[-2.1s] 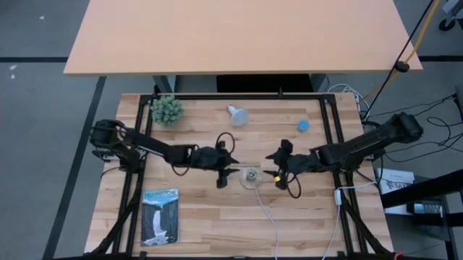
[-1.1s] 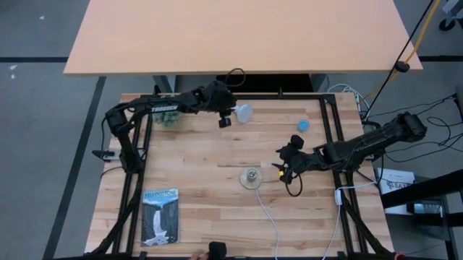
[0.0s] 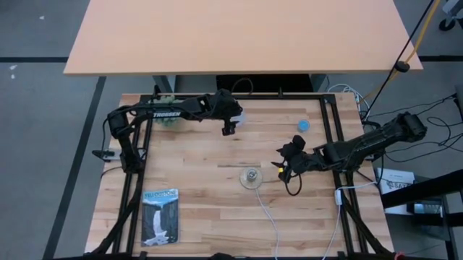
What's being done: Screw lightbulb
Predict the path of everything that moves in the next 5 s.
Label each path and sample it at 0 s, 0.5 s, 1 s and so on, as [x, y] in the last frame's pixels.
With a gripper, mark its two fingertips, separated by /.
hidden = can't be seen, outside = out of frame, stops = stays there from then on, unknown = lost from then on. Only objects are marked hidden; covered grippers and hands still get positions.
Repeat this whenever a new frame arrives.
white lightbulb: [237, 116] [230, 121] [226, 133] [223, 143] [220, 137] [217, 128] [211, 115] [209, 112] [219, 115] [240, 124] [259, 140]
robot's left gripper: [236, 108]/[238, 122] [226, 93]/[231, 105] [221, 117]/[224, 129] [223, 111]/[224, 125] [218, 113]/[222, 126] [209, 127]/[214, 138] [202, 137]/[208, 148] [202, 137]/[209, 148] [201, 135]/[208, 146] [201, 136]/[209, 146] [214, 144]/[220, 155]
robot's right gripper: [272, 162]/[277, 151] [272, 160]/[277, 149] [272, 160]/[277, 149] [272, 157]/[277, 147] [260, 155]/[265, 144] [233, 143]/[235, 132] [216, 125]/[219, 115] [216, 120]/[219, 112] [225, 115]/[226, 111] [246, 126]/[247, 121] [262, 151]/[264, 146]

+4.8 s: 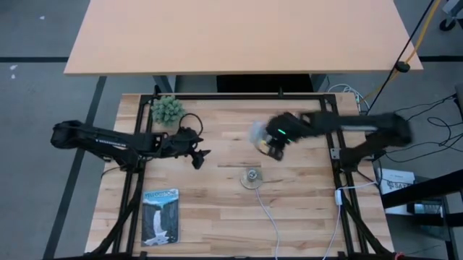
white lightbulb: [259, 134] [259, 148] [252, 166] [245, 170] [249, 168] [252, 170] [252, 169] [253, 168] [258, 166] stops
robot's left gripper: [204, 140]/[211, 151] [232, 151]/[236, 163] [244, 163]/[245, 175] [245, 170]/[244, 175] [246, 167]/[246, 171] [247, 166]/[247, 171] [247, 170]/[246, 174] [249, 170]/[248, 174] [248, 165]/[248, 170] [248, 171]/[247, 175] [248, 172]/[247, 176]
robot's right gripper: [268, 143]/[270, 138] [259, 160]/[260, 155] [254, 176]/[255, 171] [249, 176]/[250, 170] [250, 177]/[252, 168] [250, 177]/[253, 167] [251, 176]/[254, 165] [252, 175]/[254, 166] [252, 177]/[254, 167] stops

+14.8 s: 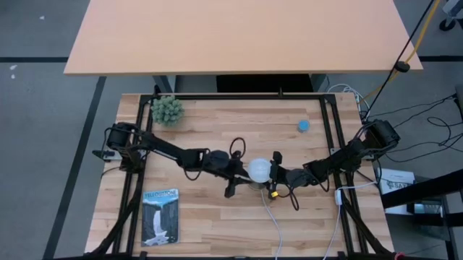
robot's left gripper: [252, 178]/[252, 182] [254, 180]/[254, 185] [256, 175]/[255, 179] [254, 173]/[254, 177] [256, 169]/[256, 174] [256, 171]/[255, 175] [256, 171]/[255, 175] [256, 171]/[255, 175] [256, 171]/[255, 175] [255, 175]/[255, 179] [259, 174]/[259, 178]

